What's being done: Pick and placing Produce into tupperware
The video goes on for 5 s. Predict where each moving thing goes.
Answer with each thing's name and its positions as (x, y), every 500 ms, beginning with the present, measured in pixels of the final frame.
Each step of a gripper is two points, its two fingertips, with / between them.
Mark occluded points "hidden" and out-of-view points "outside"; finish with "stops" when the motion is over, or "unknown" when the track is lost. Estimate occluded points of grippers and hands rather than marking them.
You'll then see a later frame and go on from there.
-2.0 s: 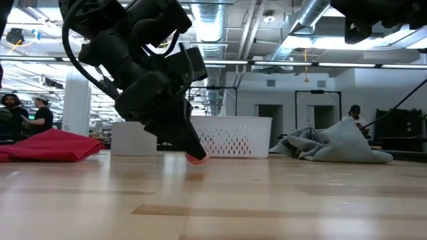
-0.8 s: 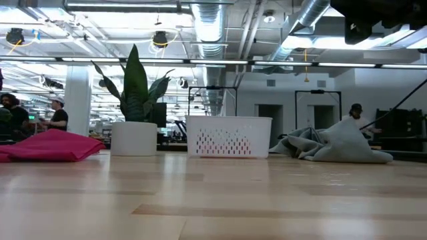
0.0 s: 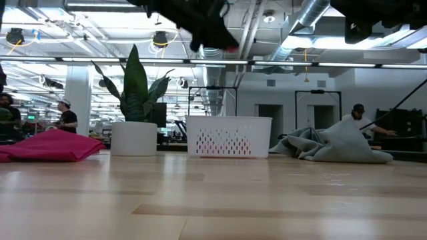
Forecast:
small pink-red toy fruit: (232, 48) (222, 97) (218, 104) (220, 100) hidden hidden hidden hidden hidden hidden hidden
robot's left gripper: (234, 48)/(237, 45) (223, 102)/(225, 99) (219, 110)/(222, 107) (227, 94)/(229, 91) (228, 124)/(231, 122) (228, 124)/(233, 122) (223, 111)/(229, 108) (228, 9)/outside outside outside (66, 42)/(43, 11)
robot's right gripper: outside/(331, 2) outside/(331, 2) outside/(331, 2) outside/(330, 1) (328, 5)/(321, 12) (330, 0)/(323, 8) outside/(324, 7) outside outside outside/(307, 1) outside/(307, 2)

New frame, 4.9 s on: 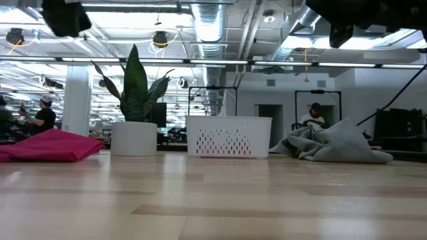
robot's left gripper: (76, 34)/(55, 2) outside outside outside outside outside outside outside outside outside outside
robot's right gripper: outside/(307, 2) outside/(307, 2) outside/(307, 2) outside/(307, 2) outside/(307, 2) outside/(307, 2) outside/(305, 8) (290, 7)/(286, 15) outside/(247, 3) outside outside

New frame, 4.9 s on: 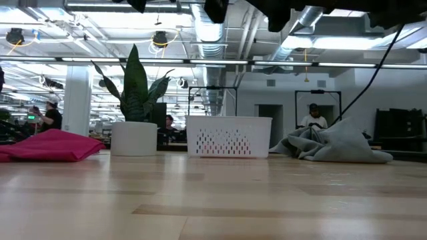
robot's left gripper: outside outside outside outside outside outside outside (98, 28)/(86, 15) (16, 99)/outside outside outside
robot's right gripper: outside outside outside outside (229, 45)/(229, 48) (239, 78)/(241, 81) (230, 98)/(237, 105) (213, 56)/(216, 64) outside/(215, 13) stops

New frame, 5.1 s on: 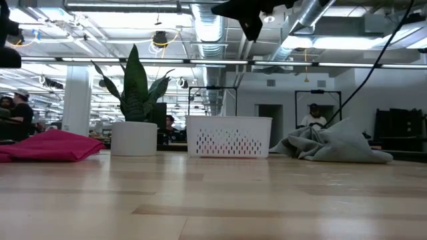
yellow toy corn: hidden hidden hidden hidden hidden (94, 66) (125, 60) (134, 55) (135, 56) (135, 57) (138, 67)
robot's left gripper: outside outside outside outside outside (89, 73)/(87, 72) (118, 70)/(116, 69) (125, 65)/(123, 64) (127, 65)/(125, 64) (124, 71)/(121, 69) (89, 81)/(70, 72)
robot's right gripper: outside/(214, 10) outside/(214, 6) outside/(214, 5) outside/(215, 3) outside/(220, 4) (222, 28)/(218, 42) (170, 54)/(171, 70) (152, 42)/(155, 56) (154, 44)/(154, 48) (155, 48)/(155, 52) (158, 57)/(158, 60)

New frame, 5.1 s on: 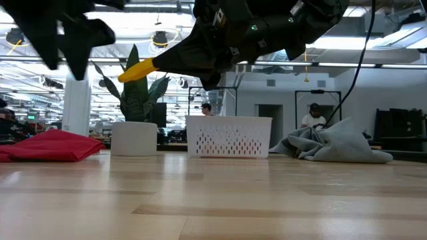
yellow toy corn: (139, 70) (165, 27) (192, 15) (215, 51) (234, 84) hidden hidden hidden hidden hidden hidden
robot's left gripper: (79, 80)/(54, 71) (82, 37)/(54, 30) outside outside outside outside outside outside outside (143, 22)/(130, 2) (103, 71)/(80, 47)
robot's right gripper: (158, 59)/(158, 62) (183, 11)/(183, 14) (204, 9)/(203, 11) (224, 46)/(225, 47) (239, 85)/(240, 86) (237, 118)/(238, 119) (229, 112)/(233, 117) (219, 91)/(226, 103) outside/(226, 18) outside outside

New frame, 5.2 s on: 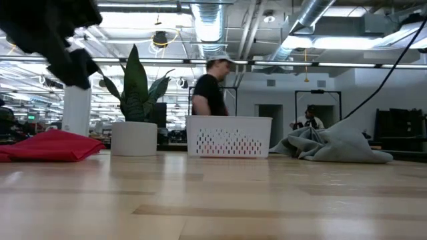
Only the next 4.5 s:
dark green toy avocado: hidden hidden hidden hidden hidden hidden (0, 169) (24, 169) (35, 170) (39, 170)
robot's left gripper: (88, 85)/(67, 65) (26, 115)/outside outside outside outside outside outside outside outside (36, 168)/(4, 165)
robot's right gripper: outside outside/(308, 4) outside/(308, 2) outside/(308, 3) outside/(308, 3) outside/(308, 6) outside/(308, 6) outside/(308, 6) outside/(308, 6) outside/(303, 13)

